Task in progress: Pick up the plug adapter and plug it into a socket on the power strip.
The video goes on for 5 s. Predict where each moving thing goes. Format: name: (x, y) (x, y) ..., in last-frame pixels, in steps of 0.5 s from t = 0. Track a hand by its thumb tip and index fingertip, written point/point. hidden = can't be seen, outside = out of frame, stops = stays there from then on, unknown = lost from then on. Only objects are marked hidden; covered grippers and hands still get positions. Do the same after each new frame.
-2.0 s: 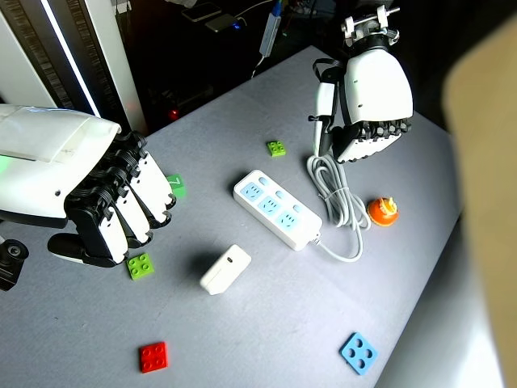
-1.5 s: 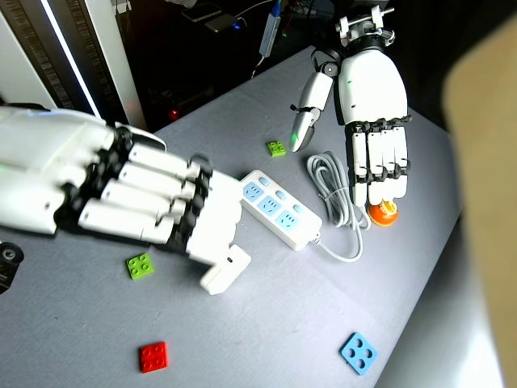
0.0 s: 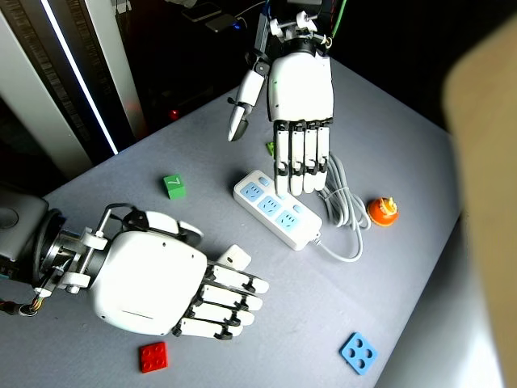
white plug adapter: (225, 269) (225, 269) (225, 269) (225, 269) (225, 269) (225, 269) (225, 269) (225, 269) hidden hidden (292, 218)
left robot hand: (201, 238)/(267, 287) (206, 243)/(271, 288) (212, 247)/(275, 289) (218, 251)/(281, 285) (221, 254)/(283, 286) (222, 253)/(284, 285) (221, 256)/(264, 281) (220, 259)/(244, 276) (252, 268)/(278, 283) (279, 229)/(304, 238) (284, 204)/(309, 211)
right robot hand: (231, 141)/(281, 196) (215, 140)/(265, 193) (198, 139)/(249, 191) (191, 143)/(243, 191) (178, 139)/(222, 192) (181, 140)/(225, 192) (189, 143)/(234, 191) (198, 145)/(242, 190) stops

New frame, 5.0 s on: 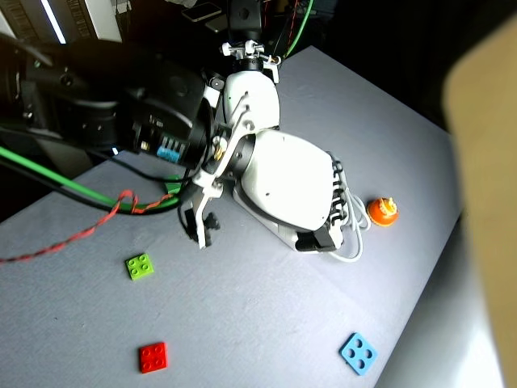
white plug adapter: (292, 218) (290, 207) (287, 197) (284, 186) (295, 216) (290, 204) (288, 208) (288, 211) stops
left robot hand: (284, 204)/(309, 211) (282, 194)/(306, 201) (280, 184)/(303, 190) (278, 175)/(301, 180) (289, 203)/(311, 210) (284, 193)/(306, 200) (282, 197)/(304, 204) (281, 200)/(303, 207) stops

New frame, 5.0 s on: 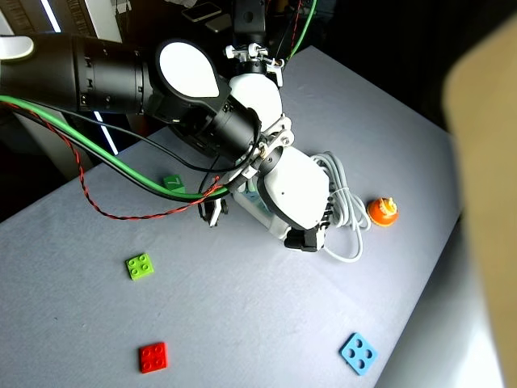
left robot hand: (281, 201)/(302, 209) (282, 205)/(303, 213) (280, 205)/(301, 213) (279, 204)/(303, 213) (273, 200)/(312, 214) (271, 194)/(321, 212) (259, 191)/(309, 218) (215, 201)/(264, 243) (170, 211)/(218, 267) (156, 205)/(198, 259) (150, 195)/(184, 243)
right robot hand: (196, 146)/(241, 191) (196, 146)/(241, 191) (196, 146)/(241, 191) (197, 146)/(241, 191) (197, 147)/(241, 191) (199, 147)/(241, 192) (208, 150)/(250, 194) (228, 154)/(273, 195) (248, 159)/(296, 196) (276, 162)/(316, 187) (307, 164)/(336, 176)

